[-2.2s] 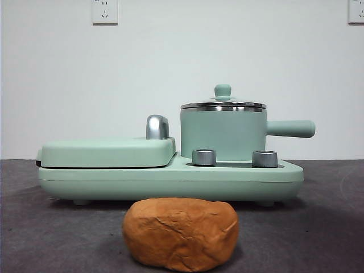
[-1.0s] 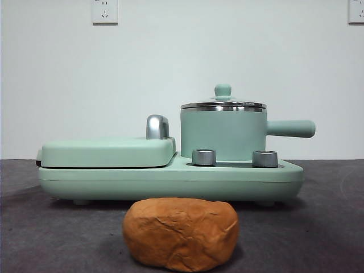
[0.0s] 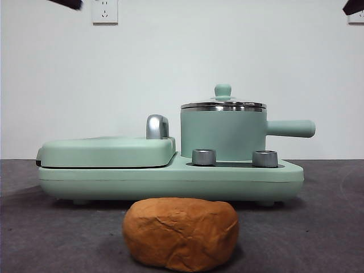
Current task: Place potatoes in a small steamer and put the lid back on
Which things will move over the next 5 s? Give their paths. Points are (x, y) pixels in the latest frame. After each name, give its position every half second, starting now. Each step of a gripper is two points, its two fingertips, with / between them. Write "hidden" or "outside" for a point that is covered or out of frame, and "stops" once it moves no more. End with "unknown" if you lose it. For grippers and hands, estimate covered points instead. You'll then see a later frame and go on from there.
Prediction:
glass lid with green knob: (224, 101) (224, 101) (224, 101) (224, 101) (224, 101) (224, 101) (224, 101) (224, 101) (222, 97) (214, 74) (176, 48)
left gripper: (78, 8)/(81, 3) (104, 11)/(108, 6) (123, 13)/(133, 7) (158, 33)/(175, 27) (195, 63)/(216, 57) (208, 82)/(230, 78) (215, 95)/(235, 92) (219, 94)/(232, 91) (217, 88)/(230, 86) (209, 63)/(223, 59) (173, 37)/(187, 32)
right gripper: (344, 11)/(348, 14) (332, 23)/(348, 24) (331, 24)/(350, 24) (330, 23)/(351, 25) (330, 23)/(351, 25) stops

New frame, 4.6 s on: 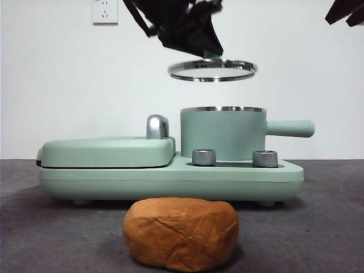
brown potato: (180, 234) (180, 234) (180, 234) (180, 234) (180, 234) (180, 234) (198, 181) (232, 77) (240, 46) (230, 79) (223, 104)
glass lid with green knob: (213, 68) (170, 45) (118, 42) (72, 38) (56, 36) (56, 36) (56, 36) (56, 36) (56, 36) (54, 38) (53, 40)
left gripper: (208, 57)/(222, 53) (167, 33)/(181, 29) (117, 28)/(132, 23) (73, 23)/(90, 19) (55, 20)/(73, 17) (55, 20)/(73, 17) (55, 20)/(73, 17) (55, 20)/(73, 17) (55, 20)/(73, 17) (53, 24)/(72, 20) (51, 26)/(71, 22)
right gripper: (328, 22)/(349, 24) (327, 22)/(348, 25) (290, 32)/(308, 38) (250, 55)/(264, 63) (196, 124)/(214, 126) (180, 216)/(201, 198) (199, 193)/(221, 174) (226, 79)/(258, 72) (230, 46)/(264, 40) (222, 80)/(250, 75) (216, 107)/(240, 102)

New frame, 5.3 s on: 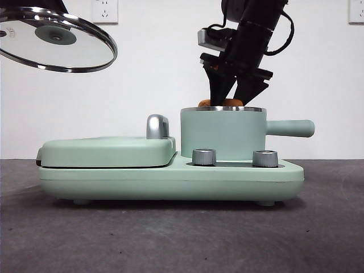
glass lid with green knob: (53, 40) (53, 40) (55, 39) (60, 38) (82, 39) (140, 62) (186, 77) (211, 79) (220, 89) (224, 98) (224, 101)
left gripper: (51, 26)/(71, 22) (51, 26)/(71, 22) (53, 27)/(73, 23) (59, 27)/(78, 22) (81, 27)/(98, 22) (138, 49)/(153, 43) (182, 65)/(196, 60) (207, 69)/(220, 64) (215, 79)/(229, 76) (219, 90)/(232, 87) (219, 94)/(234, 91)
right gripper: (215, 114)/(237, 109) (213, 124)/(231, 118) (236, 67)/(258, 69) (267, 0)/(291, 10) outside outside outside outside outside outside outside

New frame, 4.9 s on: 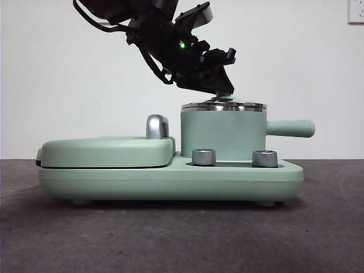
left gripper: (220, 94)/(233, 92) (216, 92)/(234, 90) (152, 62)/(170, 53) (73, 56)/(94, 41) (12, 59)/(33, 43) (0, 50)/(7, 42) (0, 48)/(5, 43) outside outside outside outside
right gripper: outside outside outside (362, 38)/(363, 54) (325, 48)/(351, 60) (328, 57)/(338, 62) (328, 56)/(334, 59) (328, 55)/(334, 59) (327, 55)/(333, 58) (324, 51)/(330, 55) (322, 44)/(328, 48)

